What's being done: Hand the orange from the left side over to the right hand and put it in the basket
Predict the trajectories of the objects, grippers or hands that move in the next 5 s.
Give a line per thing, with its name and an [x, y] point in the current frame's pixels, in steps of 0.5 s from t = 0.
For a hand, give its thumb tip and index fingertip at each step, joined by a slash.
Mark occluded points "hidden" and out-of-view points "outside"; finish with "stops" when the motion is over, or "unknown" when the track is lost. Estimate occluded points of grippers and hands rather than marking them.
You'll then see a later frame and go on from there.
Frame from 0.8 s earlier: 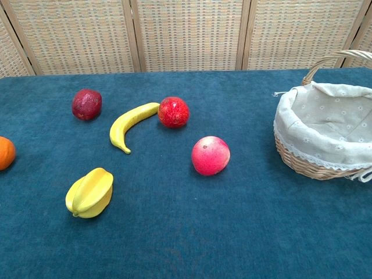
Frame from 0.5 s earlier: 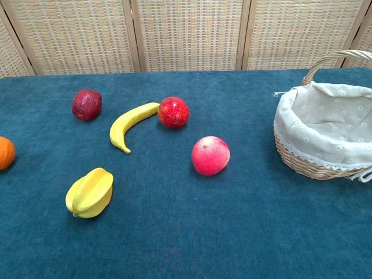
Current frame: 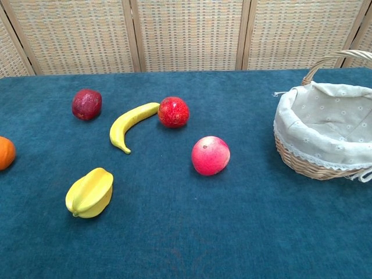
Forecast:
orange: [0, 153] [0, 155] [2, 113] [105, 113] [174, 179] [201, 192] [223, 220] [241, 233] [239, 229] [237, 229] [227, 199]
left robot hand: outside [0, 173]/[10, 144] [0, 137]/[21, 100] [102, 142]/[131, 99] [162, 203]/[199, 169] [149, 167]/[199, 98] [16, 84]/[29, 0] outside outside outside outside
right robot hand: outside outside outside outside outside outside outside outside [341, 245]/[241, 196] [295, 248]/[210, 213] [247, 221]/[197, 196]

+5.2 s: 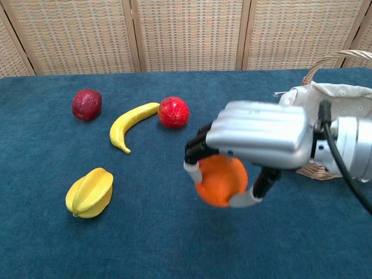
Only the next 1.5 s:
orange: [221, 179] [271, 69] [311, 99] [343, 133]
right robot hand: [231, 202]/[198, 180] [275, 87]/[250, 63] [341, 113]/[277, 68] outside

